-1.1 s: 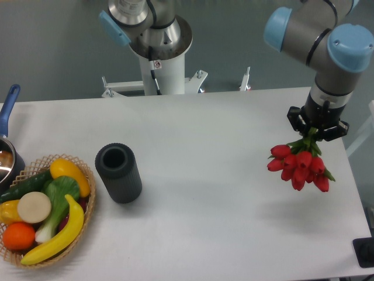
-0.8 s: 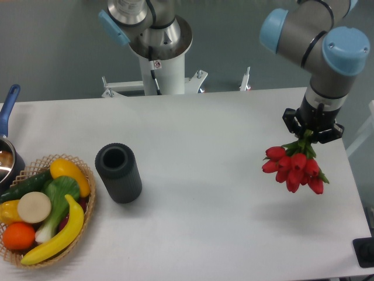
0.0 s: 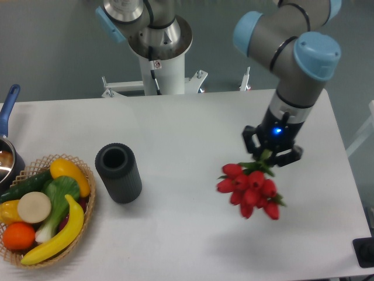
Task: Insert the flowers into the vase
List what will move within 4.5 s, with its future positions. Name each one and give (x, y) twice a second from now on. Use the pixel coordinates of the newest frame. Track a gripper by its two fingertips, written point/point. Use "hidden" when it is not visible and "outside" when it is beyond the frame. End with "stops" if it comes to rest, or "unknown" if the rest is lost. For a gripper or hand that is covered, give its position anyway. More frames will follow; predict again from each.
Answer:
red tulip bouquet: (252, 185) (194, 203) (115, 169) (101, 144) (88, 118) (92, 120) (101, 131) (111, 136) (111, 142) (102, 146)
gripper: (255, 170)/(254, 170) (198, 193)/(197, 193) (121, 181)/(119, 178) (94, 138)/(91, 134) (89, 134)/(86, 130) (100, 142)/(95, 135) (117, 155)/(98, 128) (129, 156)/(106, 127) (135, 156)/(112, 129) (152, 150)/(127, 126)

